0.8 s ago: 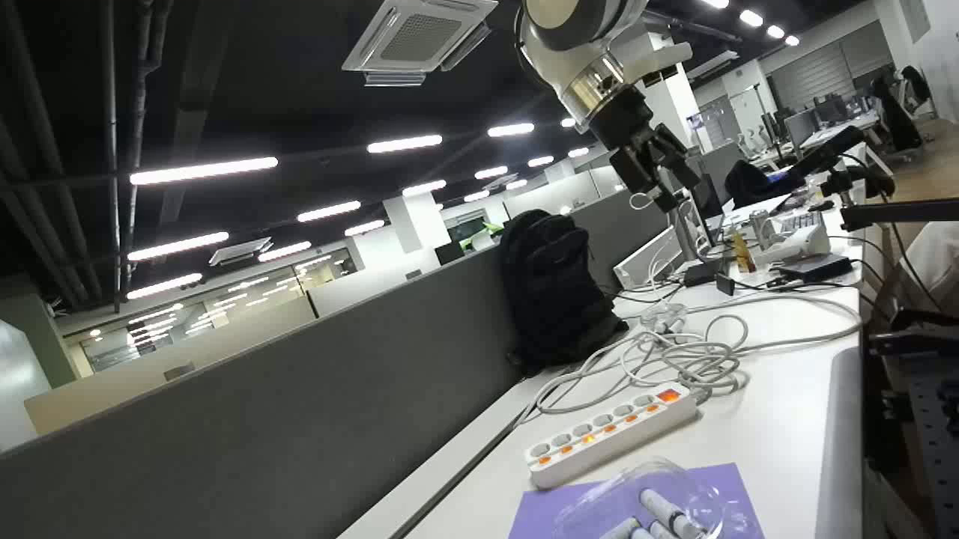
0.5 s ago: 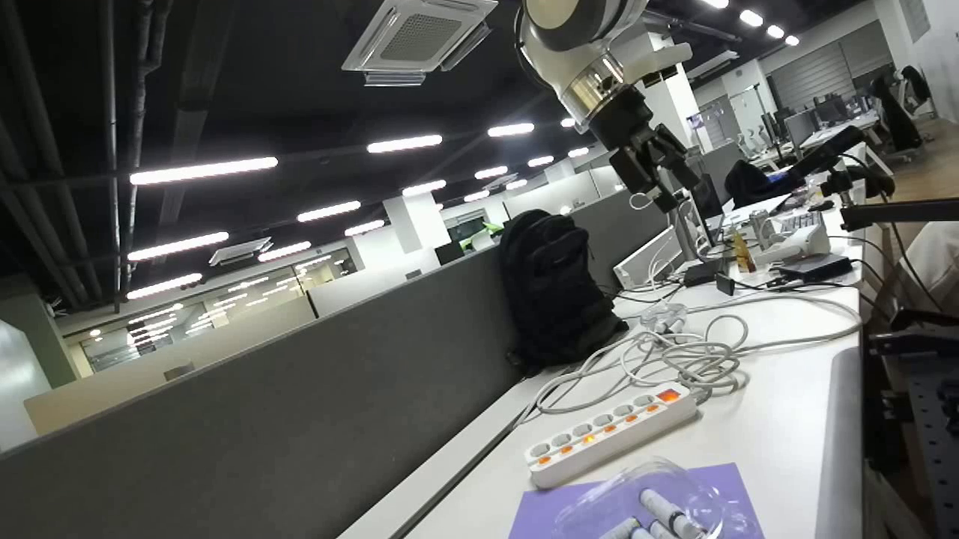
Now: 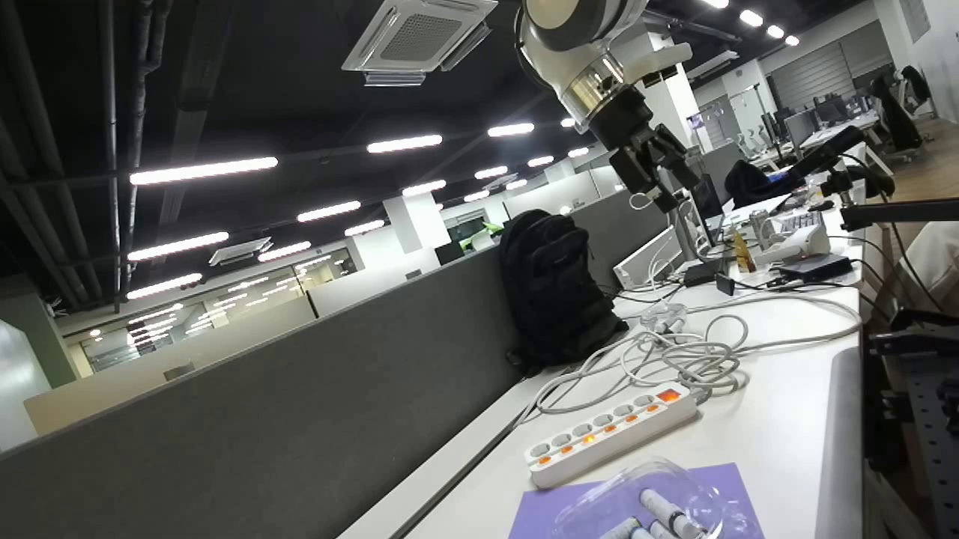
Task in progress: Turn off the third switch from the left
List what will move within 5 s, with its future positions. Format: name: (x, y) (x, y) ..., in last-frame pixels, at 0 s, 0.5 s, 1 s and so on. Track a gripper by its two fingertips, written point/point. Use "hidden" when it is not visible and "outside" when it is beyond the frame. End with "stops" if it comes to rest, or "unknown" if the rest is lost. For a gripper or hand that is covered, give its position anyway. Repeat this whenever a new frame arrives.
black two-finger gripper: (668, 208)/(694, 183) (651, 245)/(673, 218) (644, 323)/(656, 290) (625, 356)/(632, 342) (608, 368)/(613, 362) (598, 382)/(603, 379) (603, 401)/(607, 398) (602, 415)/(606, 412) (595, 427)/(600, 424) (591, 437)/(595, 434) (589, 439)/(593, 436)

